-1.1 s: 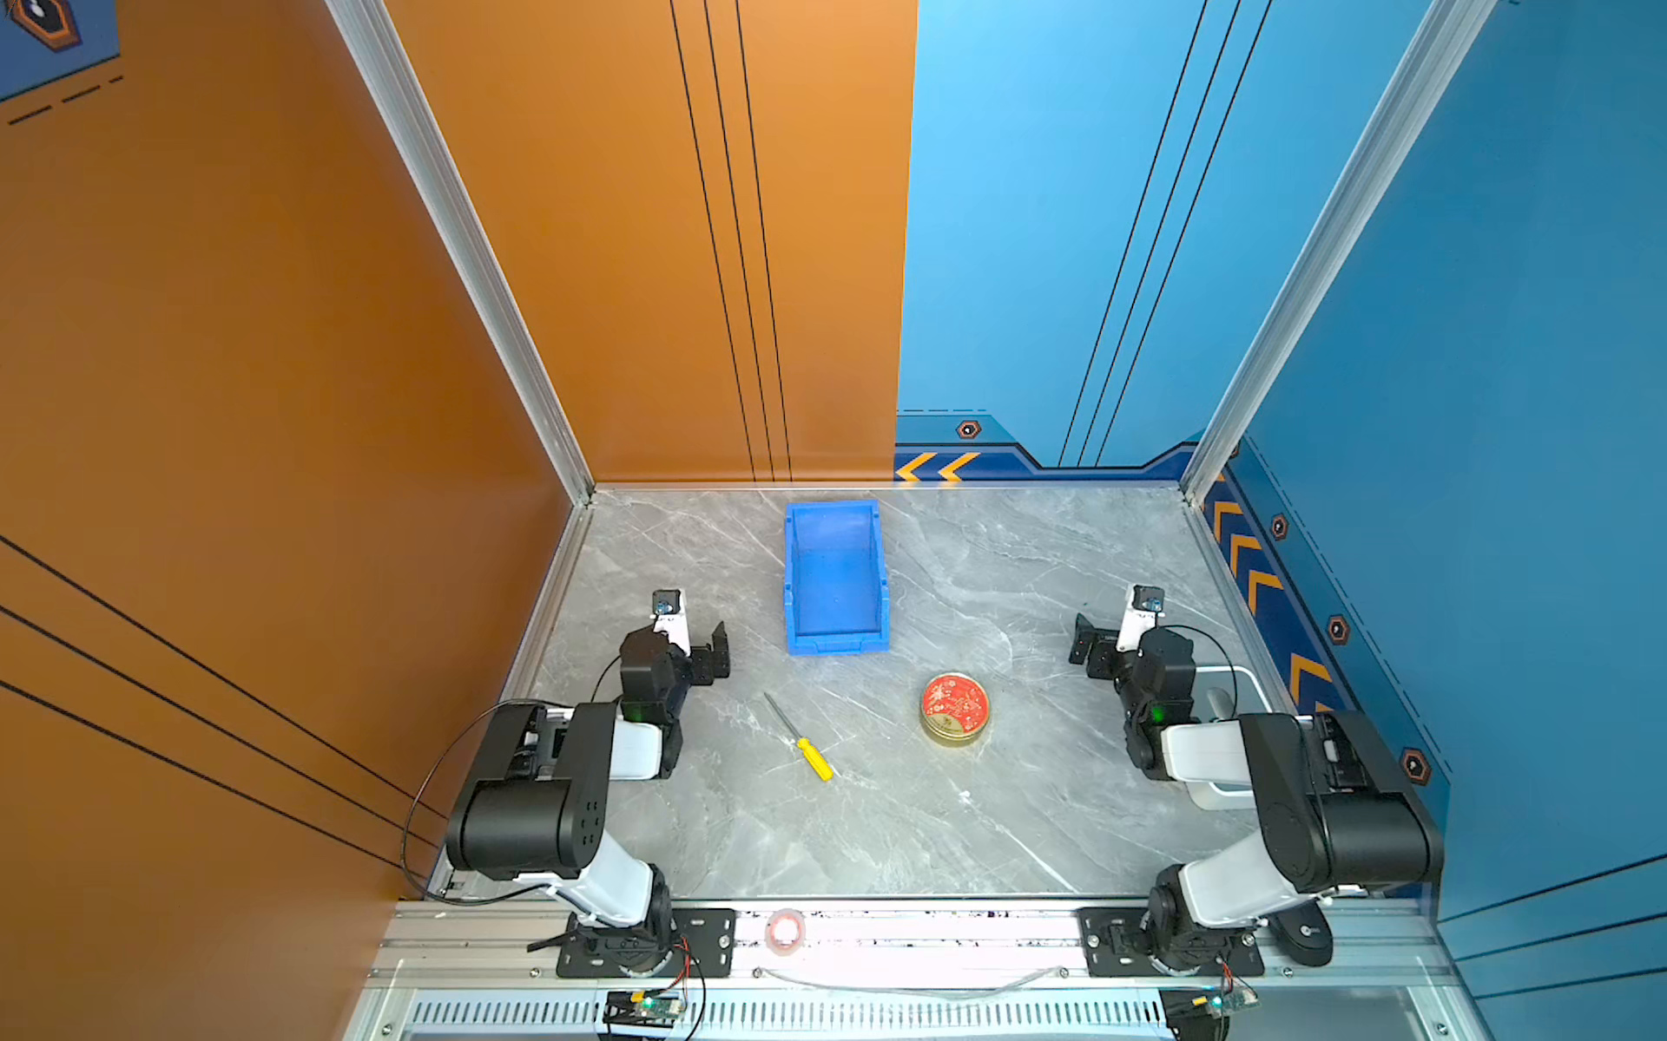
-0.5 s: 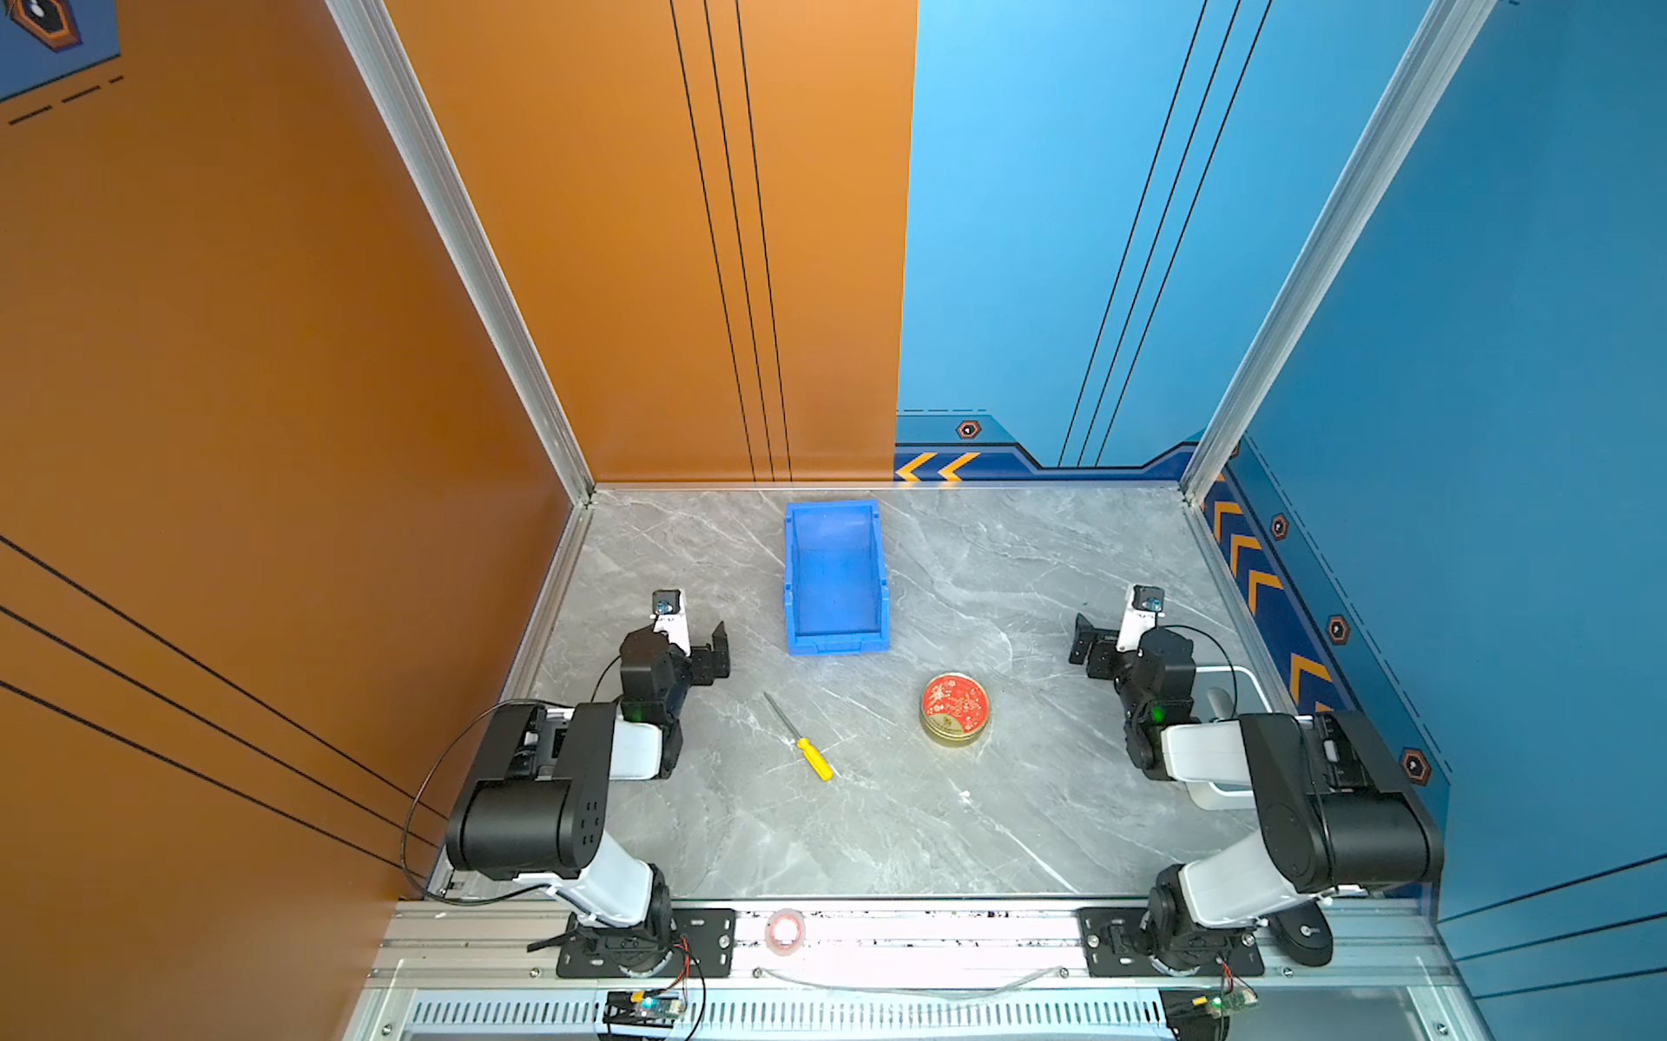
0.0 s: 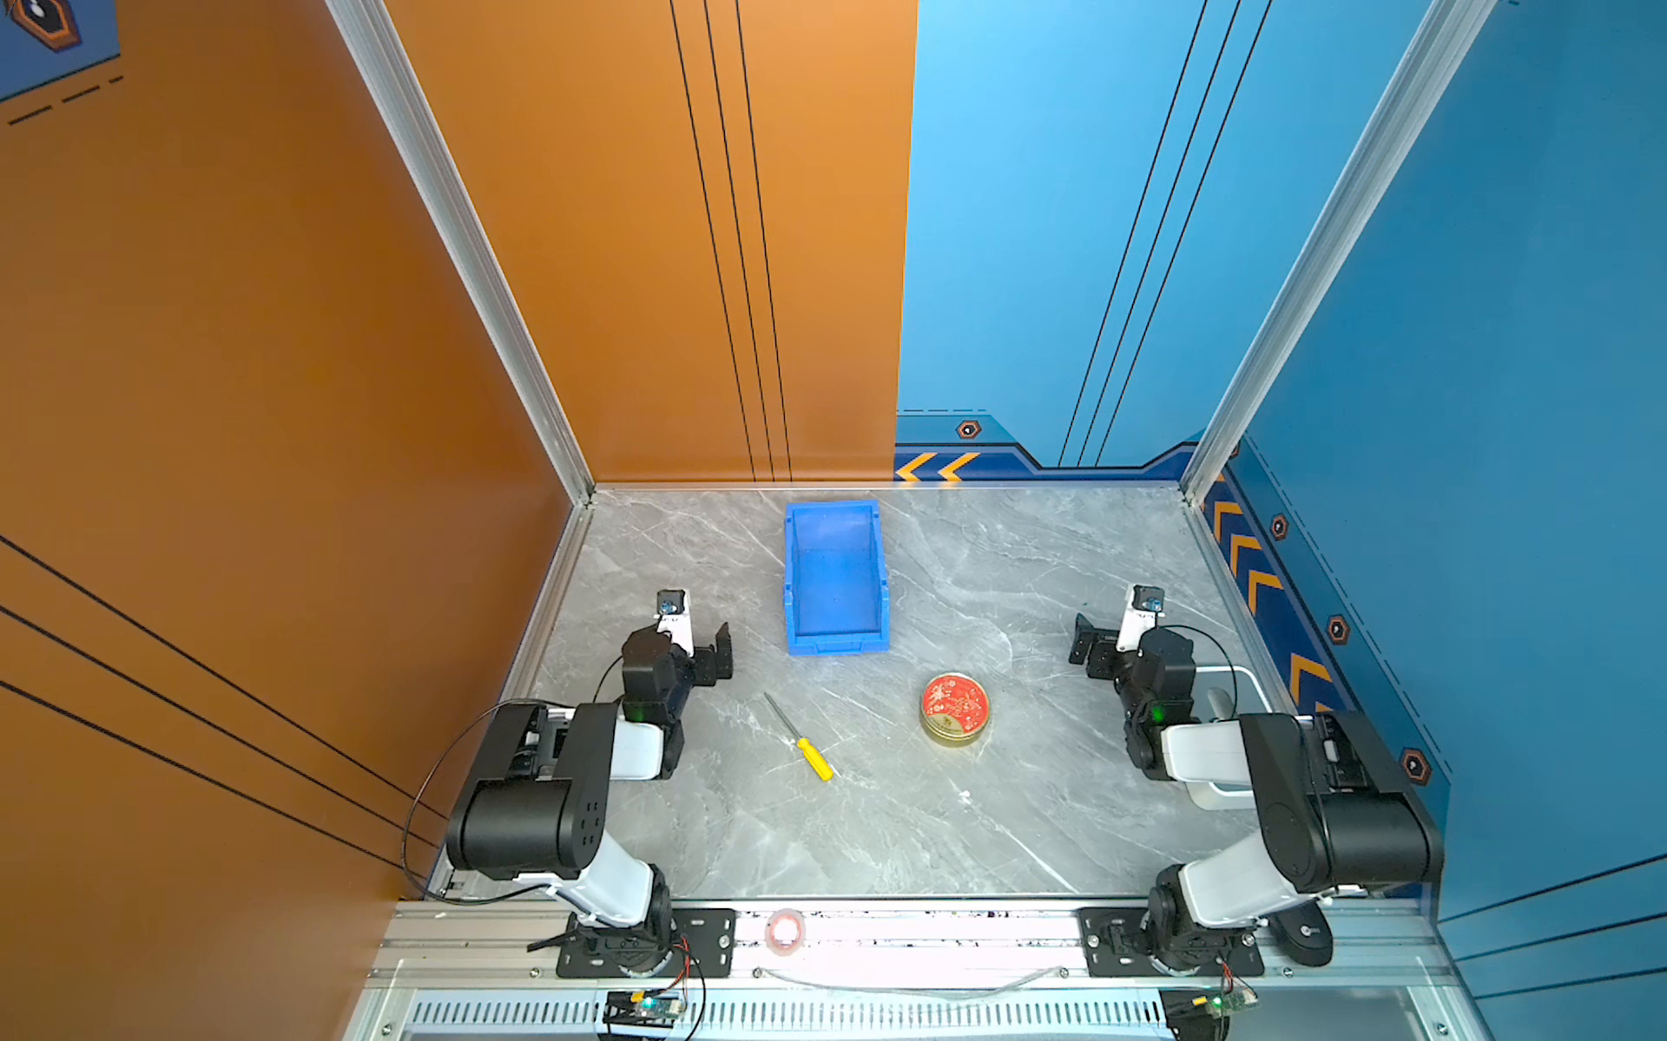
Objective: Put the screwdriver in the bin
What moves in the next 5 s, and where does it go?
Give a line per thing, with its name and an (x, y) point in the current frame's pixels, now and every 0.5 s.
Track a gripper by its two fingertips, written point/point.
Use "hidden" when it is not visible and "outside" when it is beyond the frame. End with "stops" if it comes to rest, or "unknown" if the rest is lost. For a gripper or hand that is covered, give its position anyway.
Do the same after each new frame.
yellow-handled screwdriver: (800, 739) (800, 739) (800, 739) (800, 739) hidden hidden hidden hidden hidden (852, 614) hidden
left gripper: (727, 625)/(727, 651) (732, 586)/(732, 614) (750, 575)/(745, 614) (747, 593)/(740, 635) (738, 593)/(731, 637) (734, 590)/(727, 634) (732, 588)/(727, 632) stops
right gripper: (1078, 617)/(1073, 643) (1071, 583)/(1065, 612) (953, 625)/(964, 661) (833, 760)/(818, 776) (827, 755)/(804, 773) (825, 752)/(803, 770) (822, 753)/(806, 767) (824, 747)/(814, 757) (849, 694)/(839, 703) (860, 627)/(849, 635) (833, 606)/(820, 612)

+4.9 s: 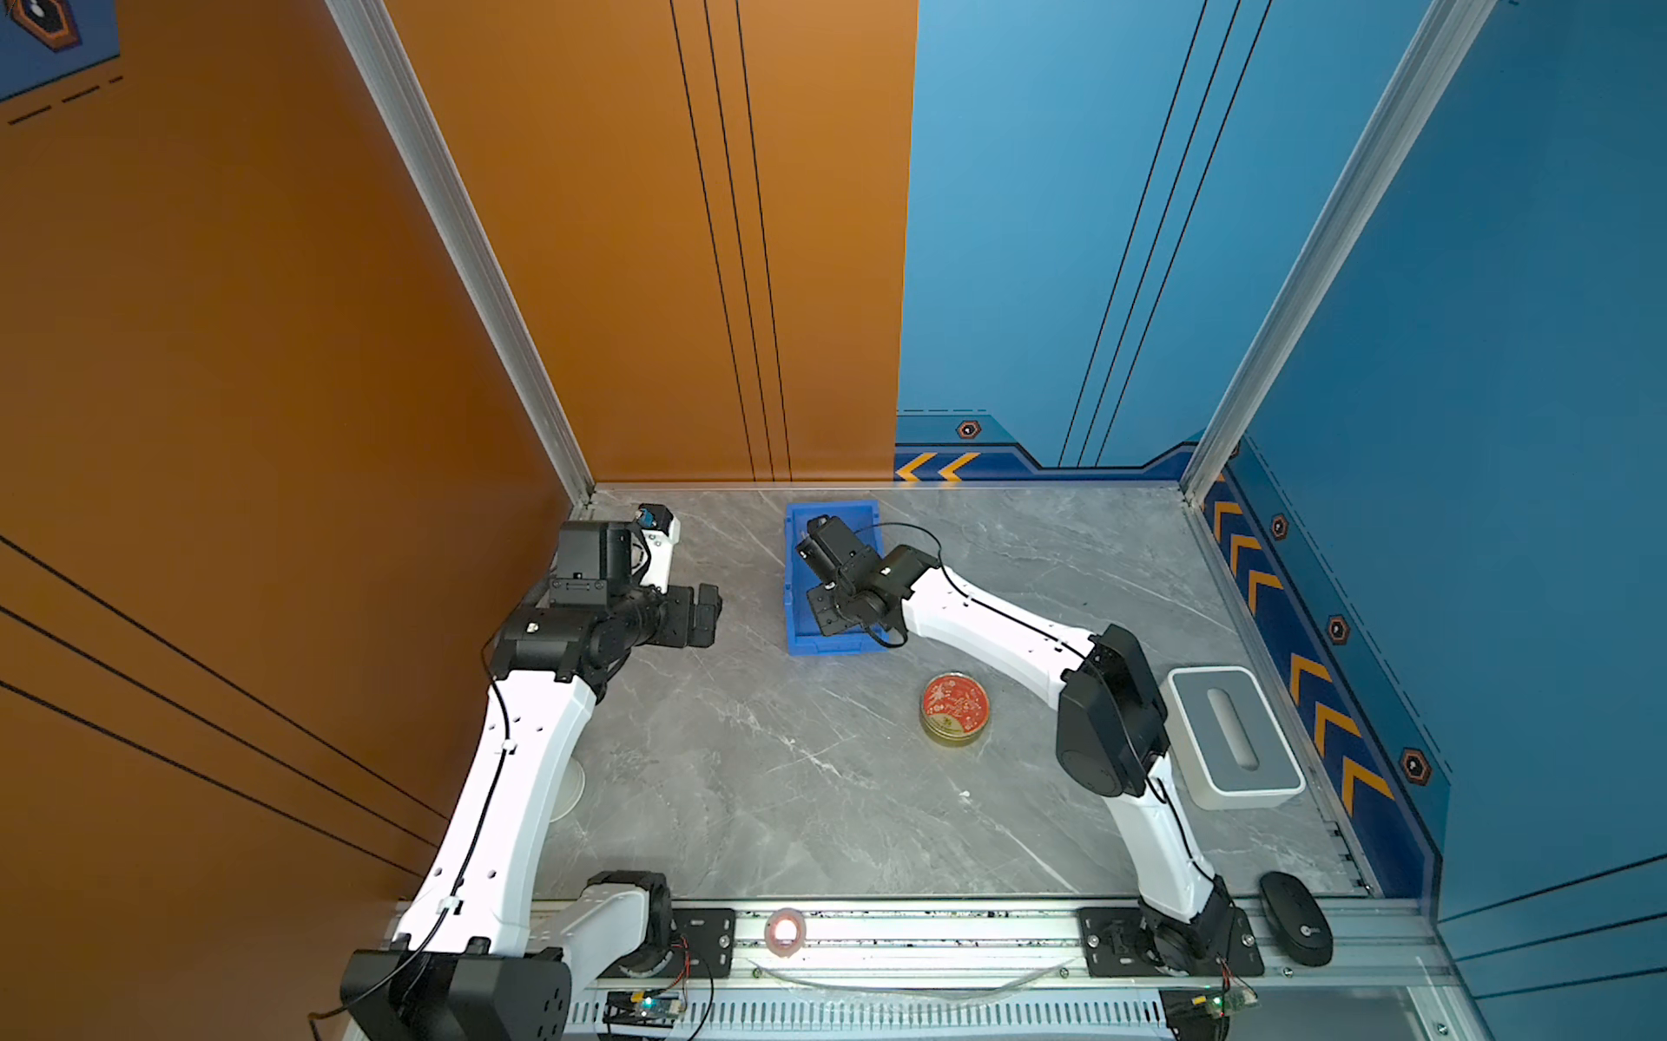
left gripper: (719, 588)/(714, 635) (721, 588)/(716, 635) (721, 588)/(716, 635) (721, 588)/(716, 635) (721, 588)/(716, 635) (716, 588)/(711, 630) (698, 604)/(701, 643) (696, 642)/(704, 669) (711, 638)/(719, 664) (719, 614)/(724, 643) (721, 622)/(727, 648)
right gripper: (833, 606)/(820, 612) (833, 606)/(820, 612) (827, 611)/(814, 616) (824, 616)/(811, 621) (831, 614)/(805, 622) (836, 505)/(847, 547) (1026, 565)/(1024, 606) (1109, 617)/(1096, 648) (1104, 619)/(1094, 648) (1084, 617)/(1076, 645) (1081, 617)/(1076, 643)

